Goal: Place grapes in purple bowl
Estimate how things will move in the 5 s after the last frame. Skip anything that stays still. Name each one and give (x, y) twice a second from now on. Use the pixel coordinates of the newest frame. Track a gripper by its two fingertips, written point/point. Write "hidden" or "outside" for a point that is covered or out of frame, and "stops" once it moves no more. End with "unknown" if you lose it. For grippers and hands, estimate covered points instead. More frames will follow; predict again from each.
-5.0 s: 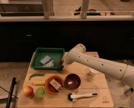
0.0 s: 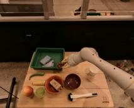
bunch of red grapes: (61, 65) (62, 66) (62, 67) (63, 68) (63, 68) (64, 69) (65, 70) (65, 71) (66, 72) (67, 73) (68, 76)
robot's right gripper: (62, 66)/(62, 65) (63, 67)/(63, 66) (64, 68)/(64, 67) (65, 68)/(64, 67) (65, 69)/(65, 68) (66, 70)/(66, 69) (67, 70)/(66, 69) (67, 70)/(67, 69) (67, 71)/(67, 70) (68, 74)/(68, 73) (69, 76)/(69, 76)

